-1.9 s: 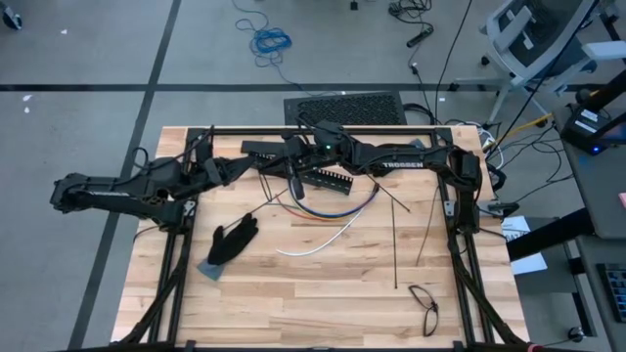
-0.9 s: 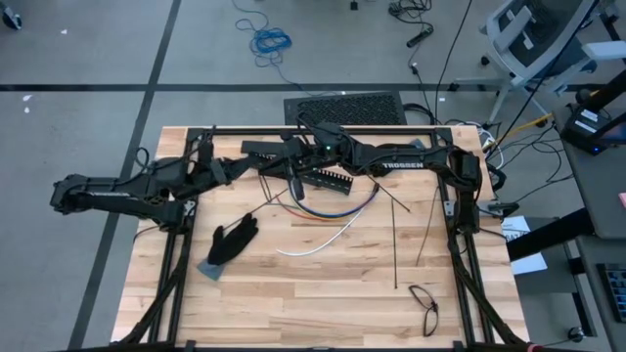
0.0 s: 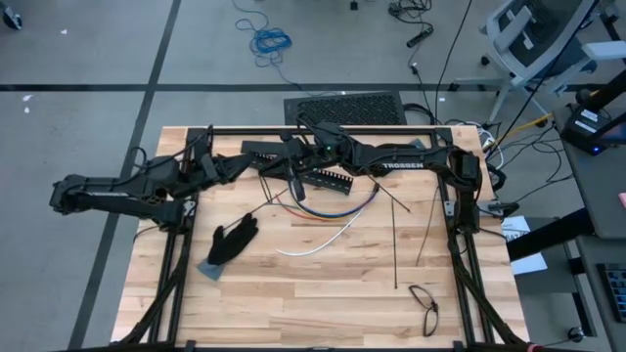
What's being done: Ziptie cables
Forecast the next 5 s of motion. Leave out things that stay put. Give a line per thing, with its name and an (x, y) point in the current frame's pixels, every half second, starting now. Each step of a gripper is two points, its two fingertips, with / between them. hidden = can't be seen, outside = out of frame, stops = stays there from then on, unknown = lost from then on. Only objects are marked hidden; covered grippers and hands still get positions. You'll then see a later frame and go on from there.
robot's left gripper: (258, 158)/(256, 156) (259, 160)/(257, 158) (261, 161)/(259, 160) (259, 160)/(259, 160) (259, 160)/(259, 160) (259, 158)/(259, 158) (257, 157)/(257, 157) (255, 153)/(255, 153) (249, 146)/(249, 146) (242, 140)/(242, 140) (238, 136)/(238, 136)

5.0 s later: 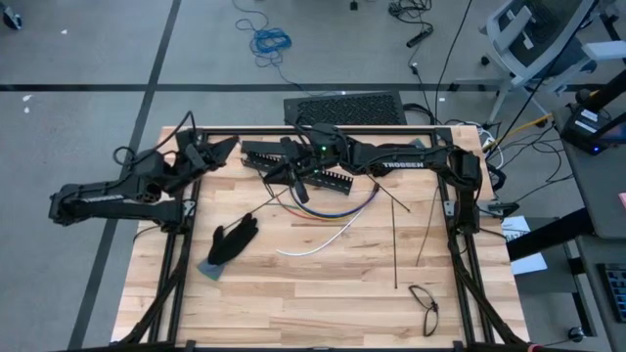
looped black zip tie: (262, 177) (260, 174) (262, 175) (273, 174) (321, 169) (354, 174) (386, 179) (411, 183) stops
robot's left gripper: (238, 136)/(238, 136) (233, 133)/(233, 133) (232, 131)/(230, 130) (228, 139)/(224, 140) (214, 135)/(208, 137) (213, 134)/(208, 137) (212, 132)/(208, 135) (212, 132)/(208, 135) (253, 164)/(257, 172) (245, 161)/(250, 170) (241, 159)/(245, 167)
robot's right gripper: (264, 180)/(264, 180) (264, 181)/(264, 181) (264, 180)/(264, 180) (270, 176)/(270, 176) (323, 178)/(323, 178) (377, 168)/(377, 168) (415, 190)/(415, 190) (407, 183)/(414, 179) (388, 178)/(393, 177) (362, 200)/(371, 201) (368, 196)/(375, 201)

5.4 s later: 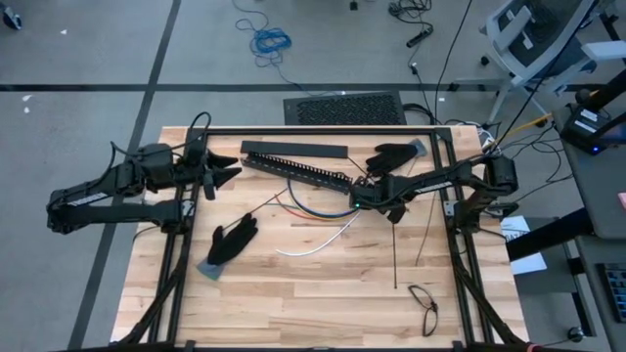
multicolored cable bundle: (327, 215) (326, 215) (337, 216) (385, 189) (381, 177) (377, 194) (378, 217) (379, 240) (371, 248) stops
straight black zip tie: (394, 244) (394, 244) (394, 244) (394, 244) (394, 244) (393, 244) (392, 244) (391, 244) (379, 245) stops
robot's left gripper: (242, 162)/(246, 171) (242, 162)/(246, 171) (240, 162)/(244, 171) (239, 156)/(243, 165) (232, 140)/(233, 147) (219, 131)/(219, 137) (216, 128)/(216, 134) (210, 122)/(207, 128) (208, 122)/(206, 128) (209, 123)/(206, 128) (216, 131)/(215, 137)
robot's right gripper: (368, 195)/(375, 201) (371, 199)/(375, 202) (373, 200)/(373, 200) (398, 154)/(399, 153) (379, 138)/(379, 137) (366, 185)/(366, 185) (408, 199)/(408, 199) (351, 218)/(351, 218) (321, 232)/(321, 231) (328, 220)/(330, 211) (387, 195)/(392, 189)

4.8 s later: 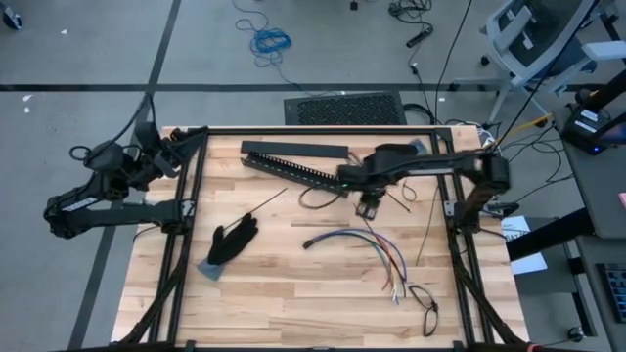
looped black zip tie: (409, 185) (409, 185) (409, 185) (409, 185) (409, 185) (409, 185) (409, 185) (407, 178) (391, 184) (371, 193) (350, 202)
robot's left gripper: (214, 129)/(213, 136) (215, 127)/(214, 132) (232, 134)/(234, 139) (233, 137)/(235, 143) (233, 138)/(235, 144) (233, 137)/(234, 143) (232, 137)/(234, 143) (227, 135)/(228, 142) (234, 154)/(239, 161) (239, 171)/(241, 177) (257, 222)/(262, 232)
robot's right gripper: (371, 199)/(374, 192) (403, 198)/(410, 193) (416, 193)/(424, 192) (415, 192)/(423, 192) (412, 191)/(420, 192) (411, 190)/(416, 190) (411, 190)/(411, 190) (396, 189)/(396, 189) (354, 197)/(354, 197) (339, 238)/(339, 238) (349, 212)/(349, 212)

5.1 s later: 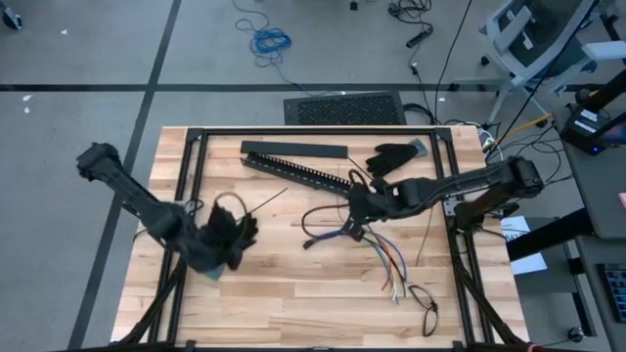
looped black zip tie: (346, 203) (349, 195) (362, 189) (371, 186) (372, 187) (372, 187) (372, 187) (373, 187) (382, 194) (372, 209) (332, 216)
multicolored cable bundle: (368, 250) (368, 250) (368, 250) (368, 250) (368, 250) (368, 250) (368, 250) (368, 251) (332, 220) (276, 152) (315, 163)
straight black zip tie: (377, 242) (377, 242) (377, 242) (377, 242) (377, 242) (377, 242) (377, 242) (378, 242) (345, 227) (289, 162) (268, 178)
robot's left gripper: (252, 231)/(258, 241) (275, 237)/(280, 246) (304, 228)/(309, 238) (316, 233)/(319, 246) (318, 220)/(321, 232) (324, 226)/(326, 238) (325, 229)/(327, 241) (327, 234)/(327, 235) (297, 201)/(298, 202) (265, 150)/(266, 150) (285, 164)/(286, 165)
robot's right gripper: (351, 208)/(351, 208) (358, 201)/(358, 201) (381, 191)/(381, 191) (382, 192)/(382, 192) (382, 192)/(382, 192) (383, 192)/(383, 192) (383, 190)/(383, 190) (384, 190)/(384, 190) (394, 196)/(394, 196) (365, 227)/(365, 227) (328, 222)/(328, 222)

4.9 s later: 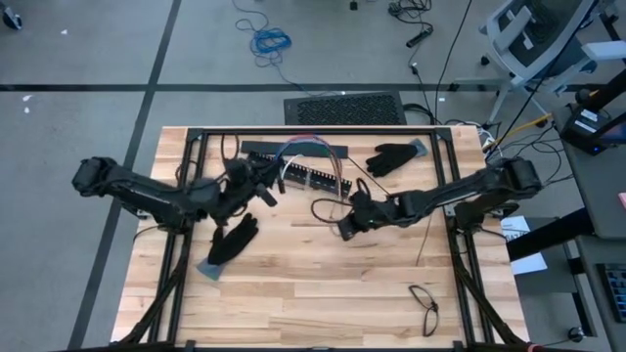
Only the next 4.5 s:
looped black zip tie: (337, 216) (311, 218) (305, 232) (300, 221) (302, 219) (301, 214) (299, 215) (298, 217) (293, 218) (289, 219)
multicolored cable bundle: (314, 162) (320, 165) (298, 130) (321, 158) (330, 189) (331, 196) (332, 196) (336, 190) (332, 191) (326, 195)
robot's left gripper: (282, 158)/(283, 158) (293, 166)/(294, 166) (271, 130)/(271, 131) (299, 155)/(299, 155) (314, 190)/(314, 190) (316, 198)/(316, 198) (315, 199)/(316, 200) (315, 209)/(315, 209) (312, 214)/(313, 217) (294, 203)/(294, 204)
robot's right gripper: (340, 223)/(340, 223) (309, 222)/(309, 222) (309, 235)/(309, 235) (303, 226)/(303, 226) (304, 221)/(304, 221) (305, 218)/(305, 218) (303, 218)/(303, 218) (300, 220)/(300, 220) (300, 219)/(300, 219) (333, 216)/(333, 216)

